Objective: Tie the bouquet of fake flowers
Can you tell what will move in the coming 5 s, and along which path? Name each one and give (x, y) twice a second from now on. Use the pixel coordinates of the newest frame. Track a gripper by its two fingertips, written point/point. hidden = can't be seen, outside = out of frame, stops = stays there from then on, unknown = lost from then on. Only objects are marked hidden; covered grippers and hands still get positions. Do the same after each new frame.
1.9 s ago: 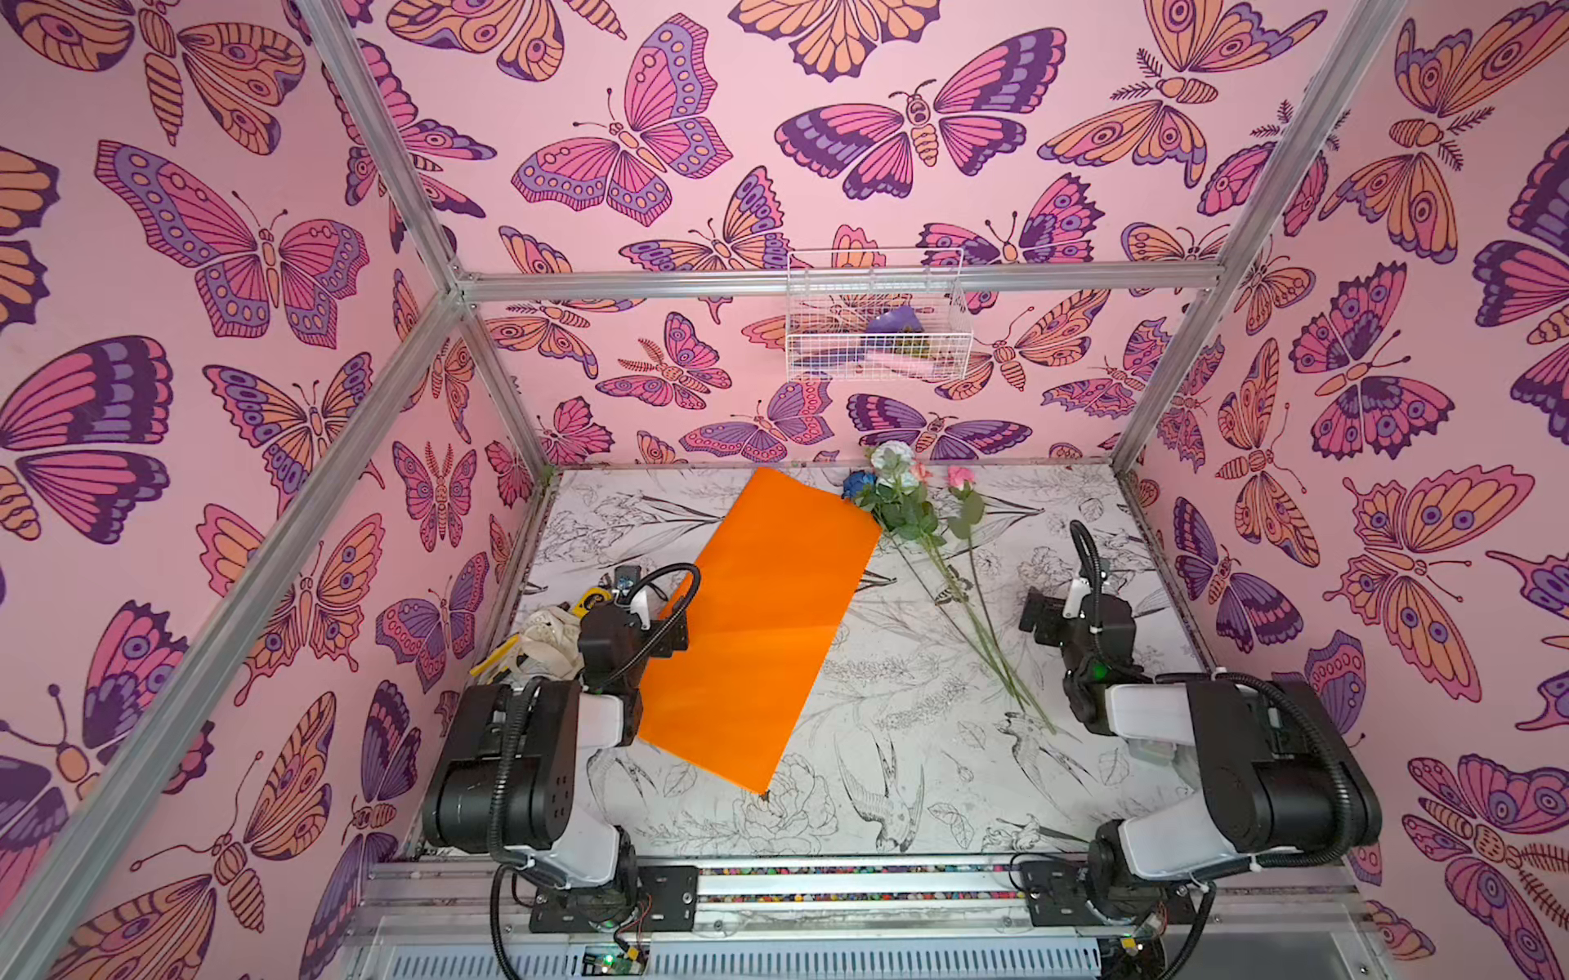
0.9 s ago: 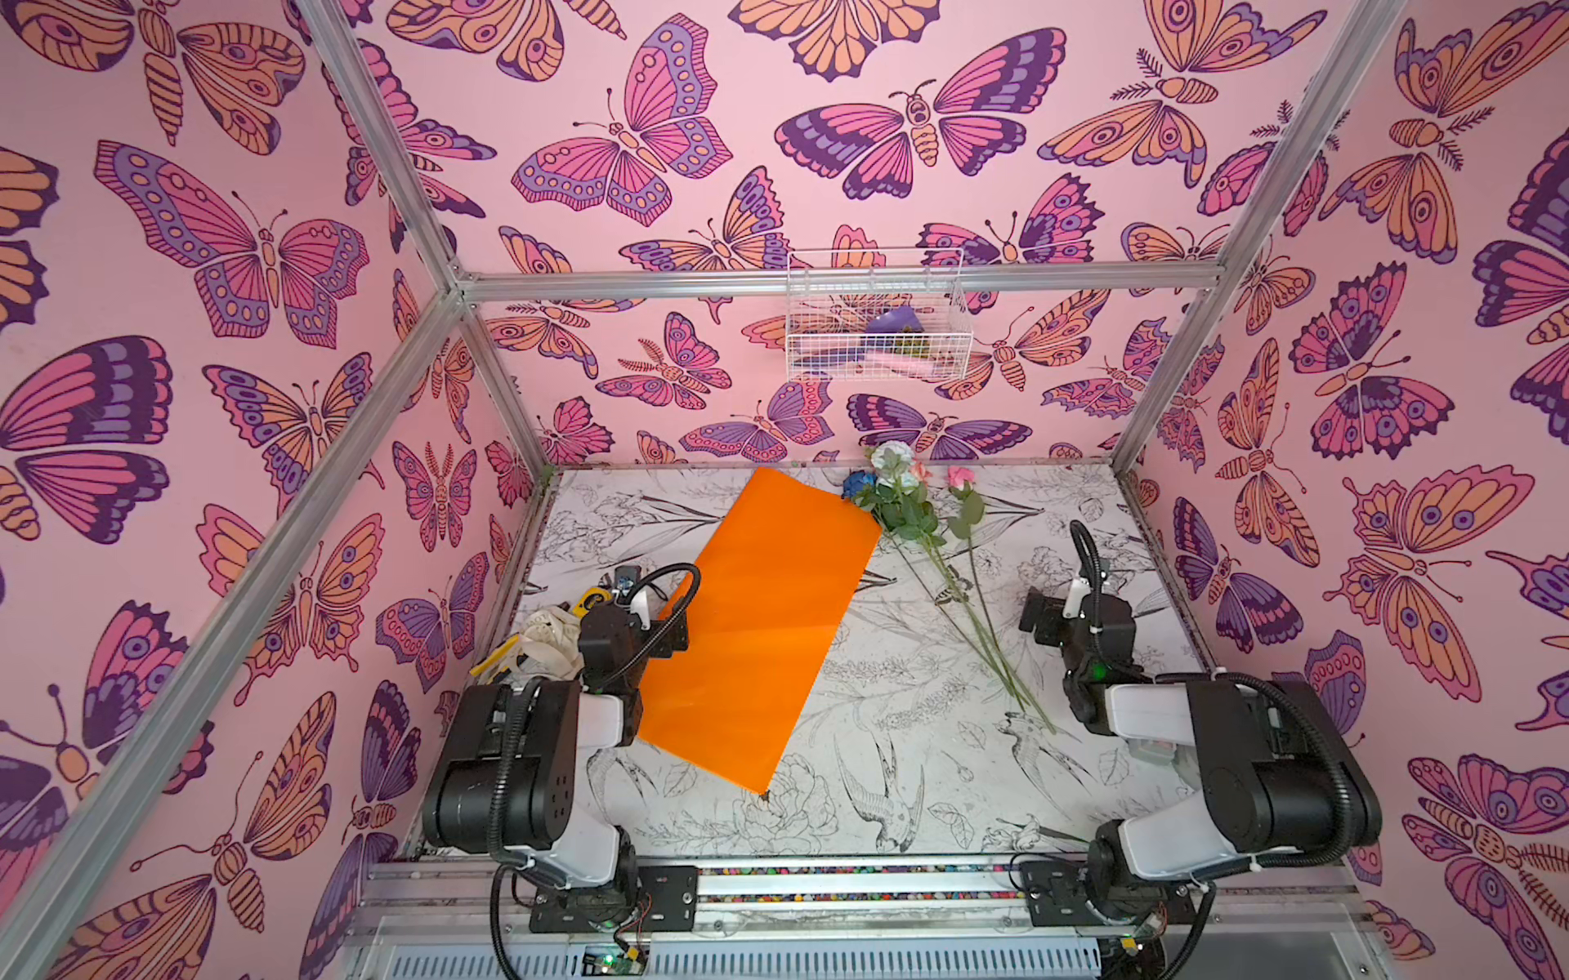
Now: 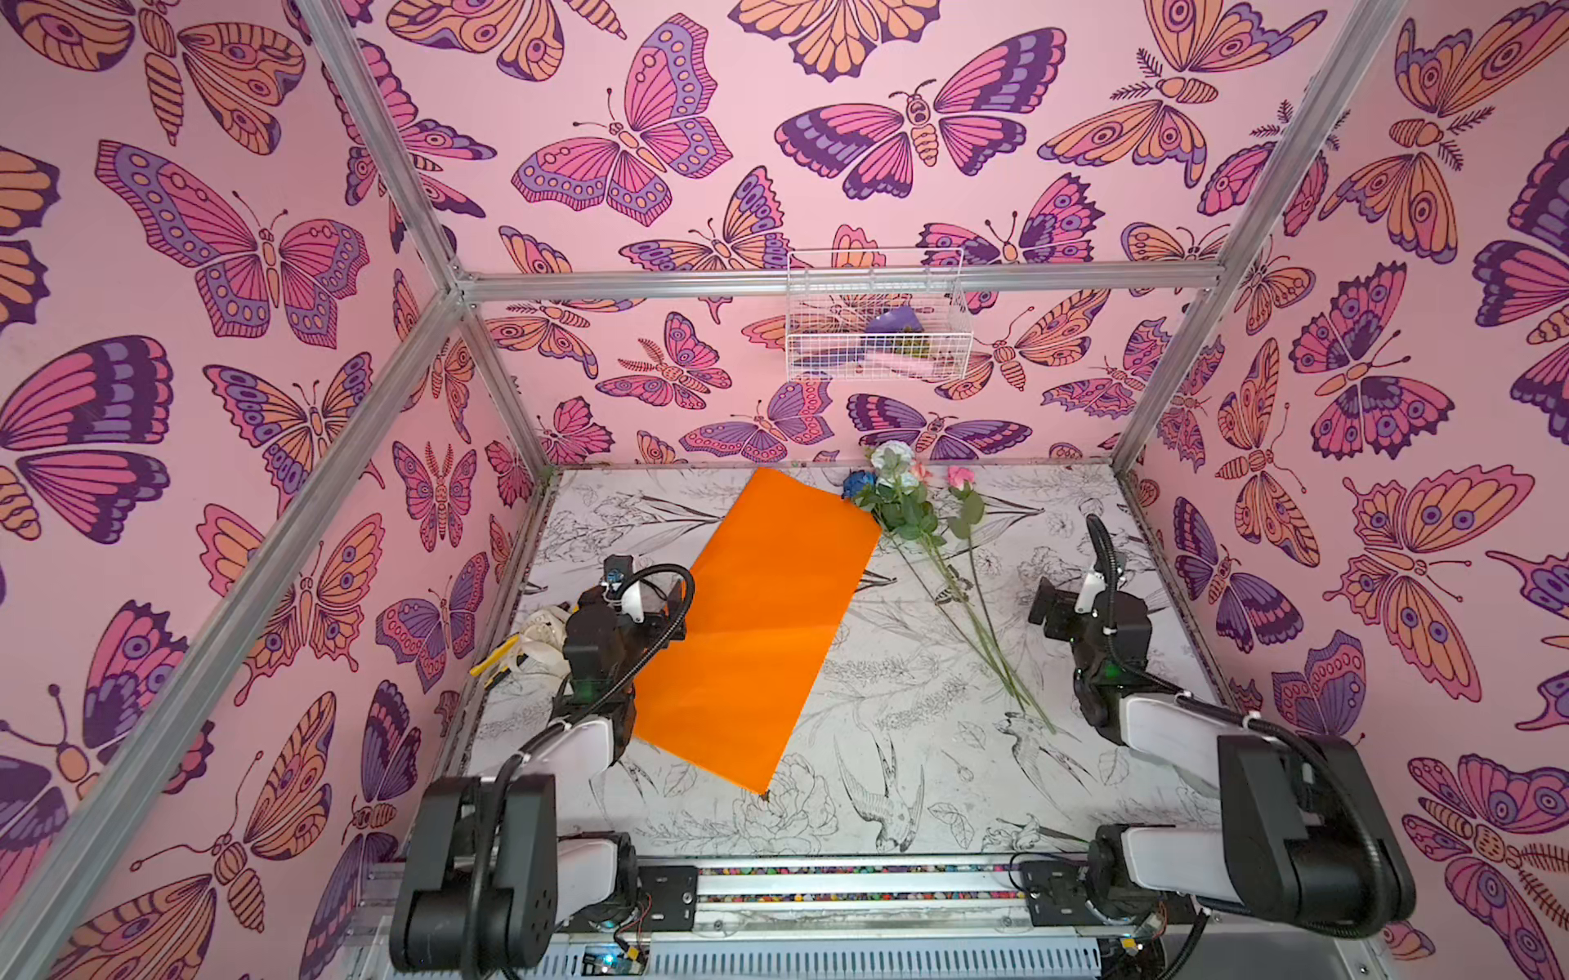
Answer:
orange wrapping paper: (748, 627) (748, 627) (748, 627) (748, 627) (748, 627) (746, 627) (739, 626) (749, 635) (765, 649) (784, 654) (779, 645)
white fake flower: (956, 576) (956, 576) (956, 576) (956, 576) (956, 576) (956, 576) (956, 576) (958, 576) (968, 576) (983, 573) (988, 570)
blue fake rose: (924, 578) (924, 578) (924, 578) (924, 578) (924, 578) (924, 578) (924, 578) (926, 578) (934, 578) (954, 568) (957, 567)
robot's left gripper: (619, 581)/(679, 584) (710, 546)/(768, 558) (767, 583)/(821, 605) (809, 605)/(850, 634) (811, 605)/(849, 636) (811, 601)/(838, 624) (819, 611)/(820, 611) (820, 572)/(820, 572) (828, 560)/(829, 561) (813, 540)/(813, 540) (776, 515)/(776, 515)
robot's right gripper: (1042, 581)/(1105, 592) (1044, 567)/(1107, 582) (955, 604)/(1001, 607) (911, 600)/(925, 601) (896, 587)/(906, 588) (917, 583)/(926, 585) (912, 585)/(922, 587) (903, 587)/(912, 590) (895, 554)/(905, 557) (922, 553)/(933, 557) (942, 557)/(956, 562)

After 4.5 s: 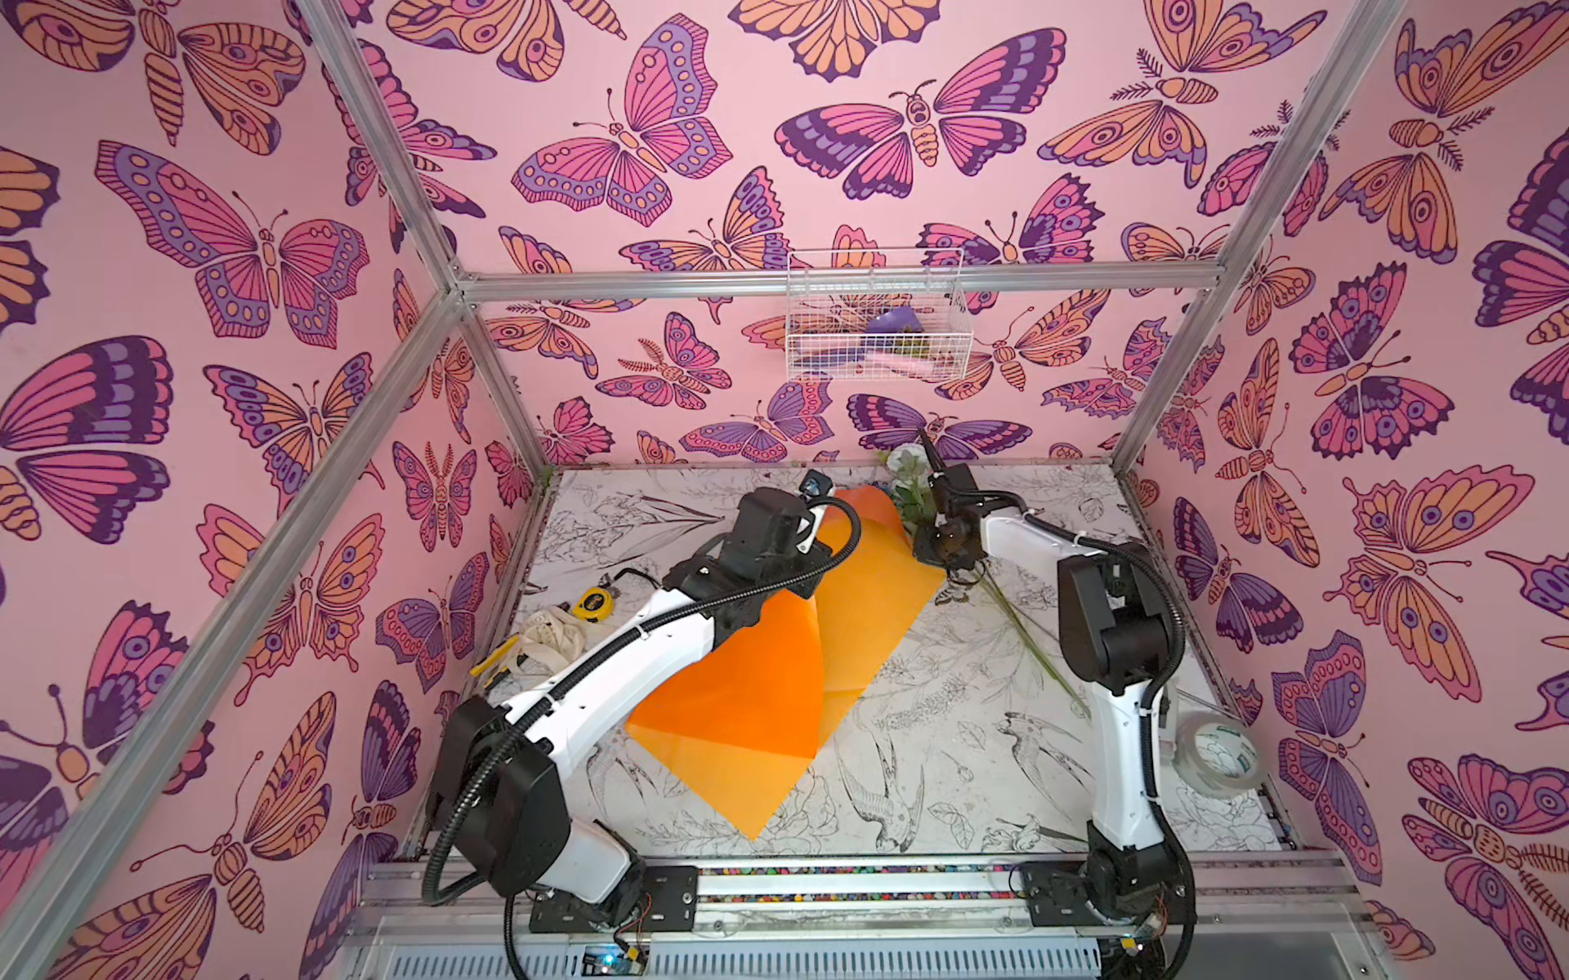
orange wrapping paper: (784, 654) (779, 645) (773, 636) (767, 627) (785, 624) (809, 633) (821, 639) (825, 641) (826, 645) (803, 649) (780, 652)
robot's left gripper: (813, 540)/(813, 540) (776, 515)/(776, 515) (765, 498)/(766, 498) (728, 479)/(729, 479) (696, 474)/(696, 474) (681, 520)/(681, 520) (685, 517)/(685, 516) (685, 517)/(686, 517) (639, 514)/(660, 496) (556, 515)/(590, 485) (566, 608)/(599, 572)
robot's right gripper: (922, 553)/(933, 557) (942, 557)/(956, 562) (860, 591)/(885, 591) (864, 619)/(891, 613) (882, 619)/(911, 611) (924, 617)/(954, 613) (877, 585)/(902, 586) (788, 585)/(807, 588) (723, 611)/(745, 604) (671, 667)/(693, 655) (688, 691)/(710, 679)

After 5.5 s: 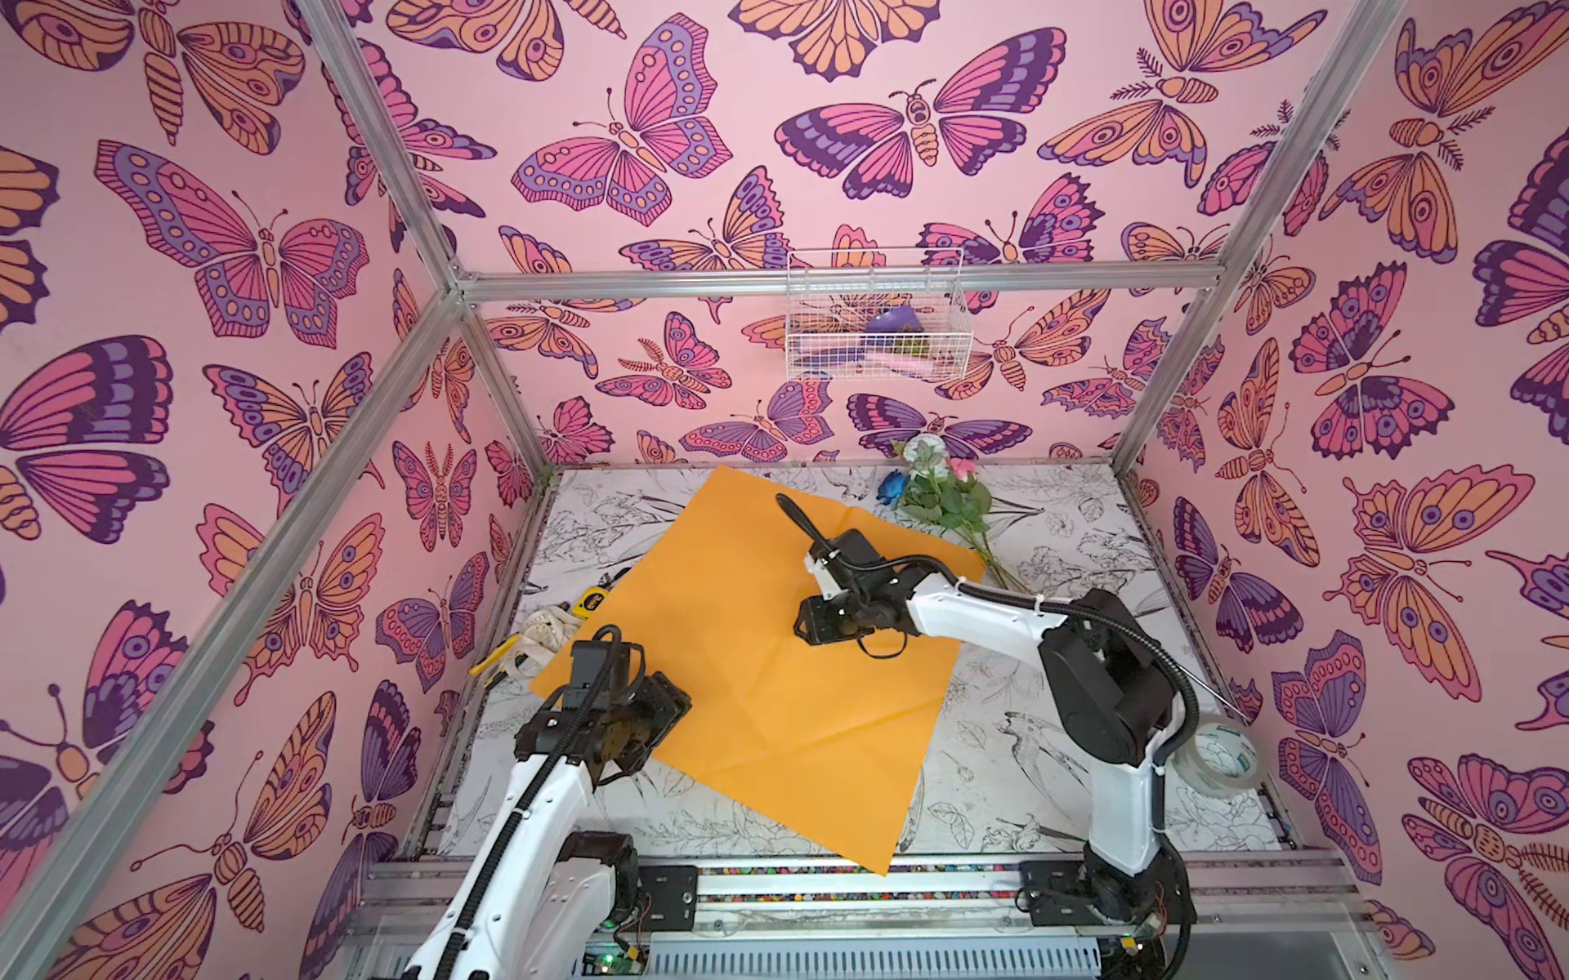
orange wrapping paper: (780, 652) (780, 652) (781, 649) (780, 644) (778, 638) (779, 639) (795, 643) (817, 646) (832, 648) (845, 649) (851, 649)
robot's left gripper: (656, 733)/(685, 698) (659, 774)/(690, 733) (676, 764)/(686, 750) (694, 741)/(694, 740) (684, 721)/(684, 721) (671, 716)/(671, 716) (697, 730)/(697, 730) (699, 724)/(700, 724) (709, 709)/(709, 709) (693, 711)/(718, 693) (658, 711)/(693, 686)
robot's right gripper: (793, 632)/(816, 628) (831, 631)/(863, 623) (841, 634)/(872, 627) (870, 642)/(901, 637) (897, 660)/(930, 659) (887, 622)/(921, 622) (902, 614)/(934, 615) (931, 633)/(964, 640) (949, 644)/(983, 655) (972, 583)/(1008, 588) (1017, 587)/(1042, 587)

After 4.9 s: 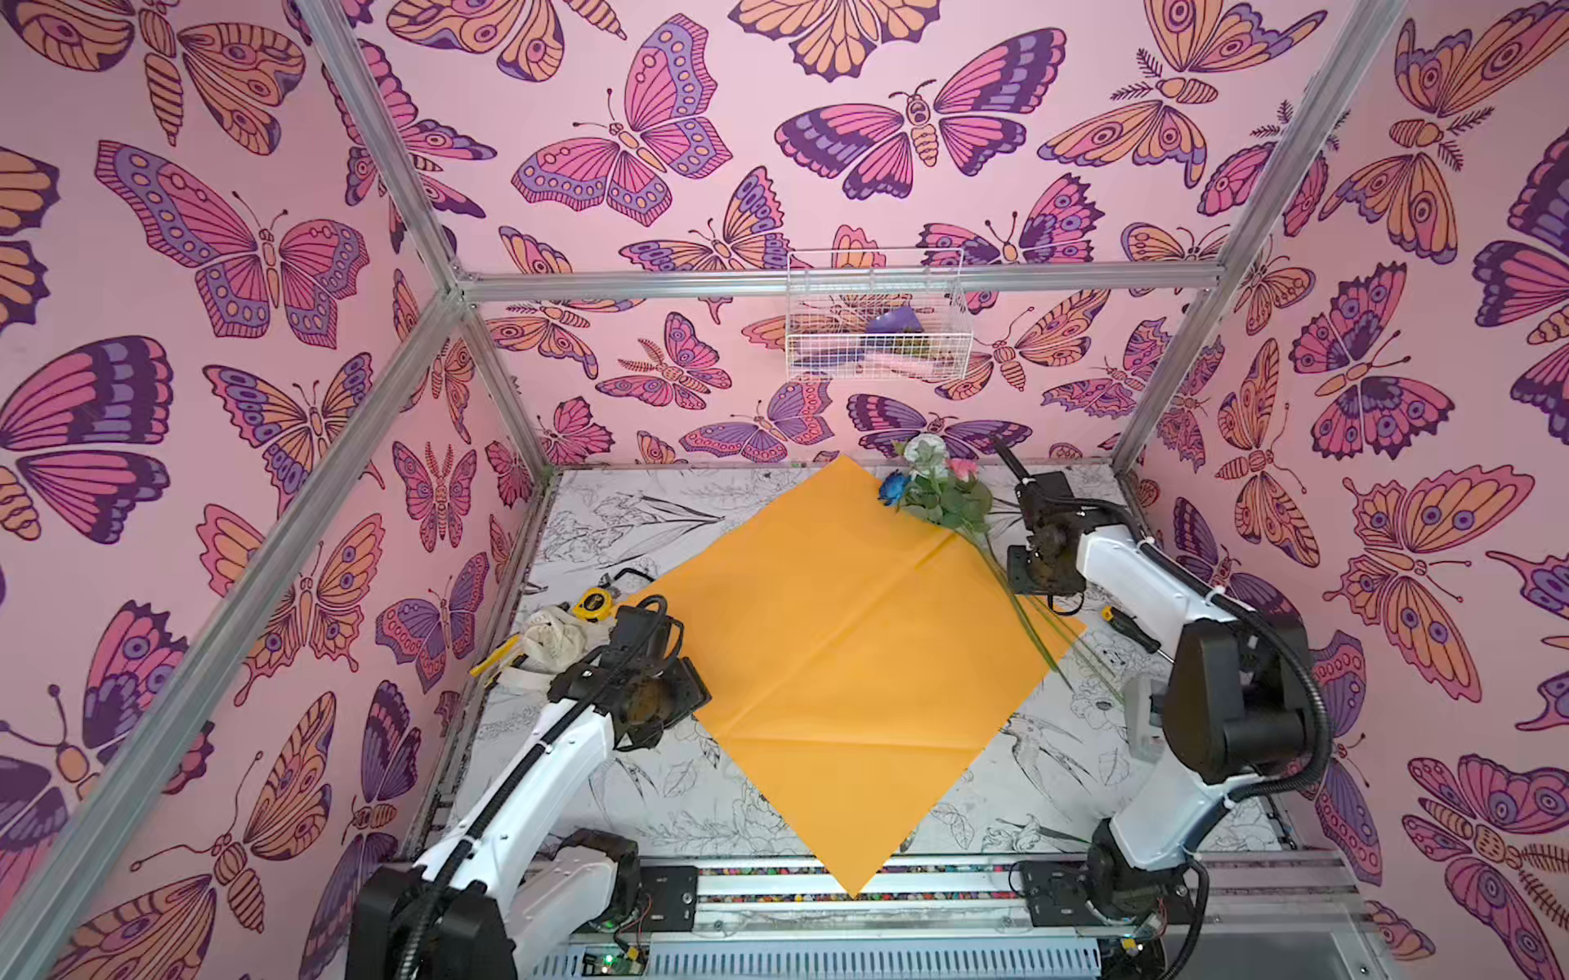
white fake flower: (998, 563) (998, 563) (998, 563) (1000, 562) (1011, 549) (991, 535) (886, 551) (855, 563) (842, 574) (831, 583) (831, 583)
robot's left gripper: (666, 716)/(701, 690) (696, 662)/(722, 645) (698, 660)/(715, 648) (702, 673)/(716, 662) stops
robot's right gripper: (1020, 583)/(1046, 584) (1008, 578)/(1029, 575) (998, 582)/(1014, 579) (1004, 582)/(1007, 581) (1011, 561)/(1013, 560) (993, 567)/(995, 567) (873, 568)/(875, 569) (822, 566)/(824, 567) (817, 575)/(830, 577) (911, 549)/(925, 550) (1034, 576)/(1054, 576)

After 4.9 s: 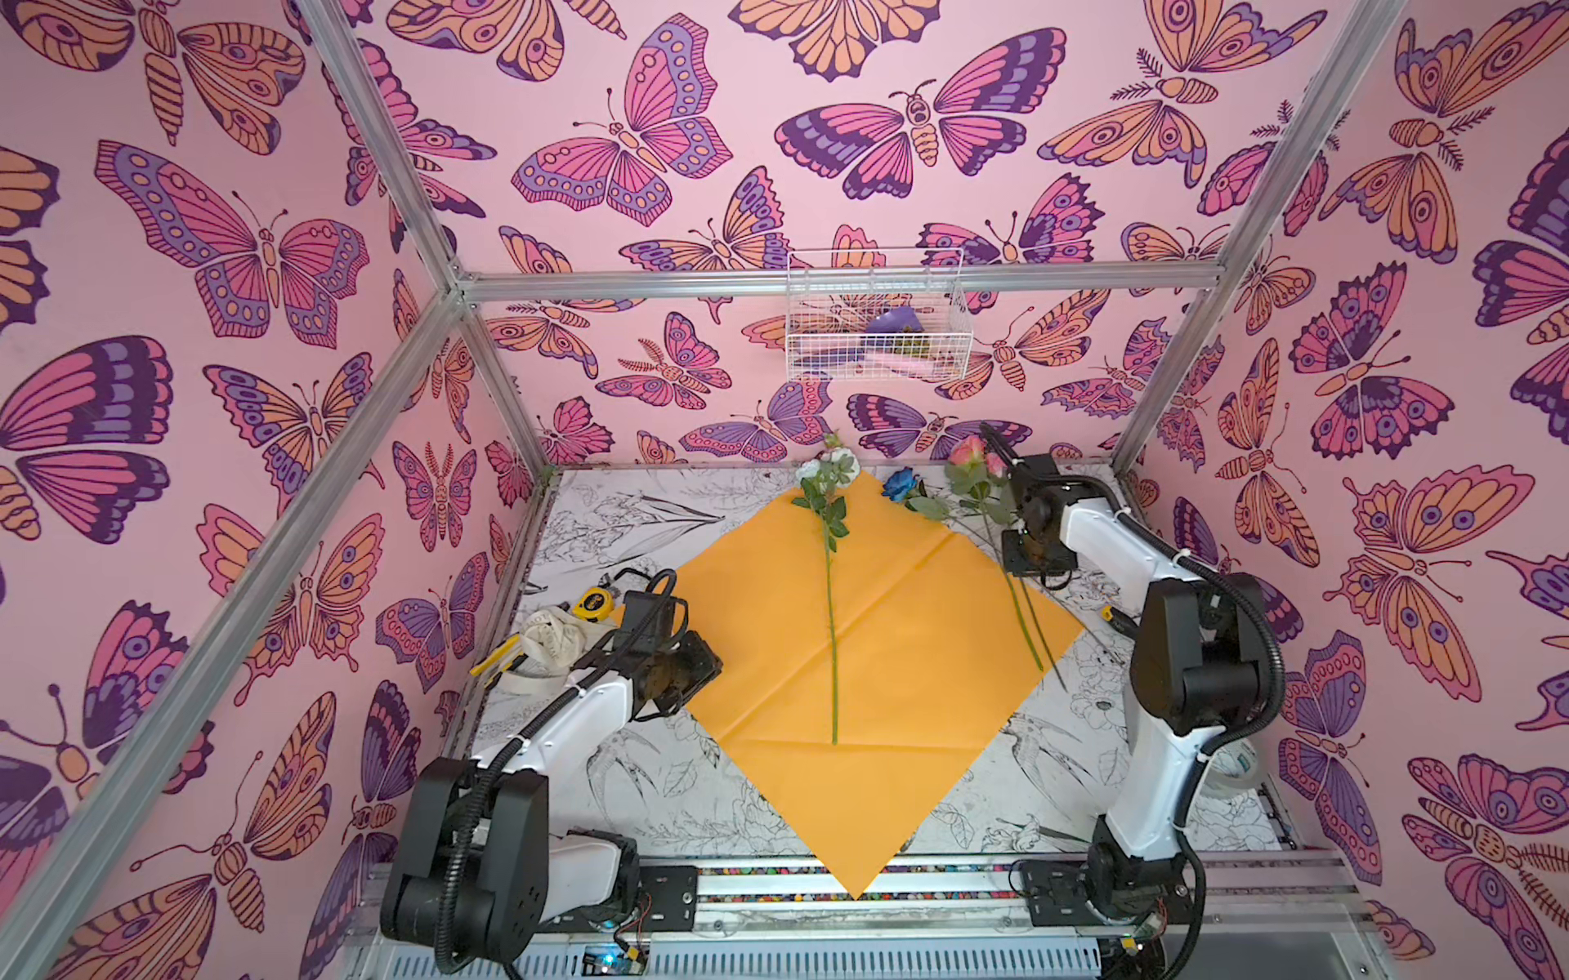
blue fake rose: (976, 559) (976, 559) (992, 551) (1007, 536) (981, 528) (927, 549) (880, 575) (875, 578) stops
robot's right gripper: (1020, 569)/(1038, 569) (1041, 592)/(1063, 589) (1032, 587)/(1044, 585) (1034, 573)/(1036, 573) (1014, 556)/(1015, 556) (910, 599)/(911, 599) (875, 611)/(876, 611) (859, 613)/(860, 614) (855, 613)/(871, 617) (916, 582)/(933, 586) (997, 566)/(1016, 568)

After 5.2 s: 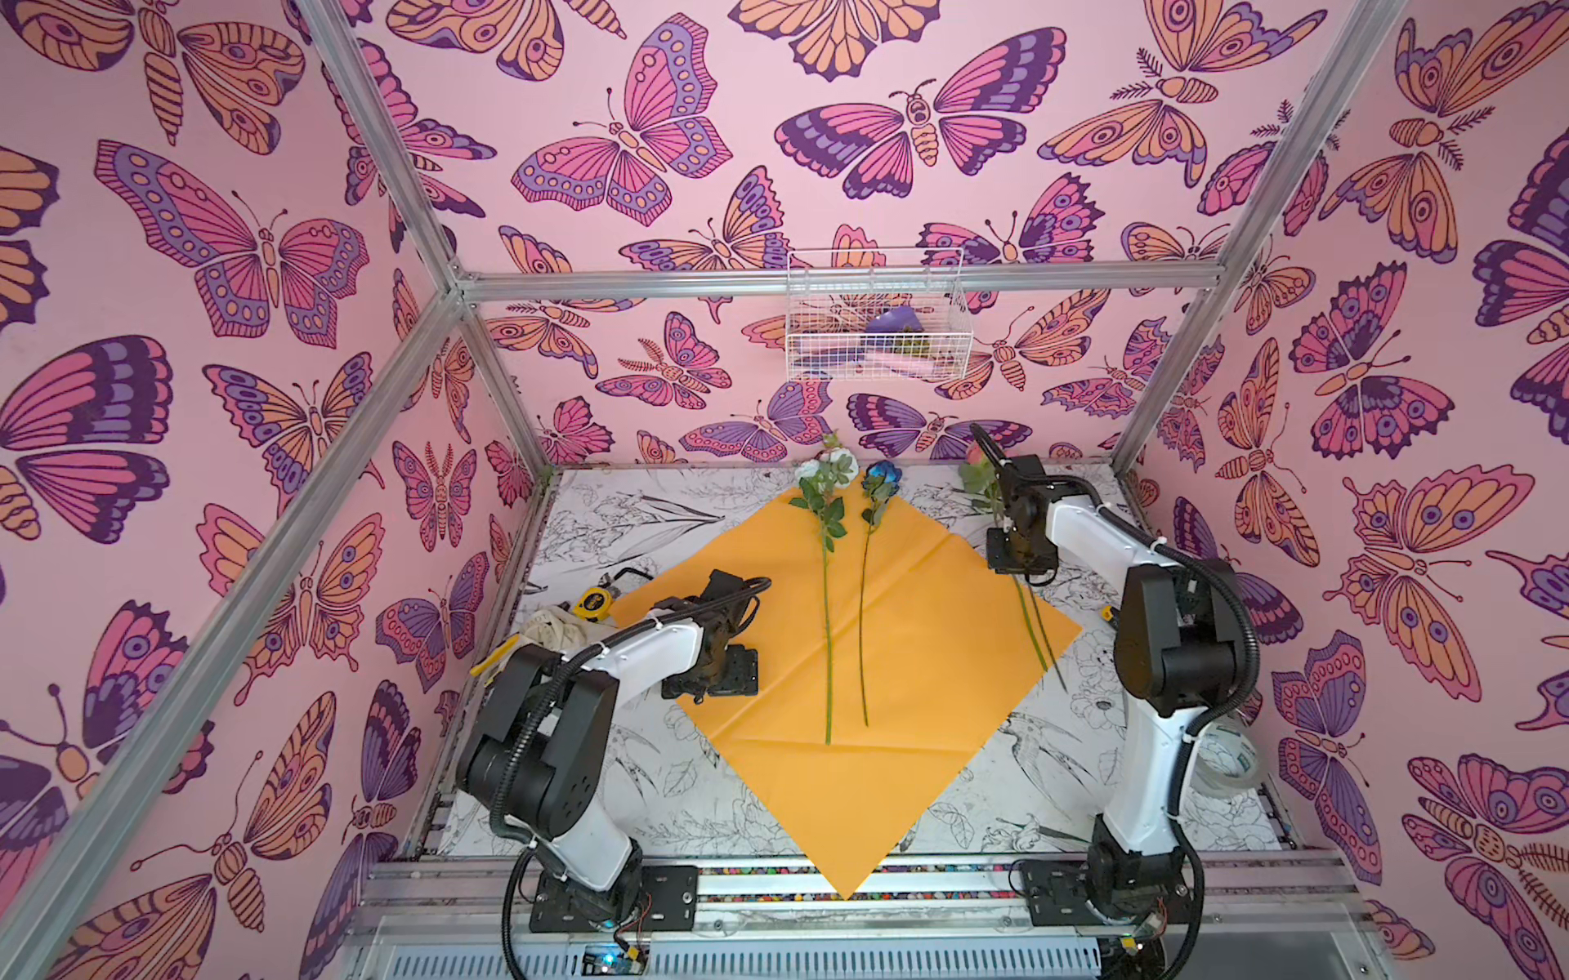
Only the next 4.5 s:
peach-pink fake rose: (1010, 551) (1012, 551) (1012, 547) (998, 532) (929, 548) (872, 558) (851, 563) stops
robot's left gripper: (687, 687)/(743, 685) (686, 692)/(743, 690) (685, 693)/(743, 690) (688, 694)/(746, 691) (697, 677)/(751, 674) (720, 673)/(776, 682) stops
robot's right gripper: (1001, 568)/(1019, 569) (1005, 572)/(1023, 572) (1007, 577)/(1008, 577) (1003, 562)/(1005, 562) (921, 587)/(924, 587) (866, 586)/(868, 586) (843, 600)/(846, 600) (843, 592)/(860, 593) (969, 563)/(988, 567) (1038, 619)/(1056, 624)

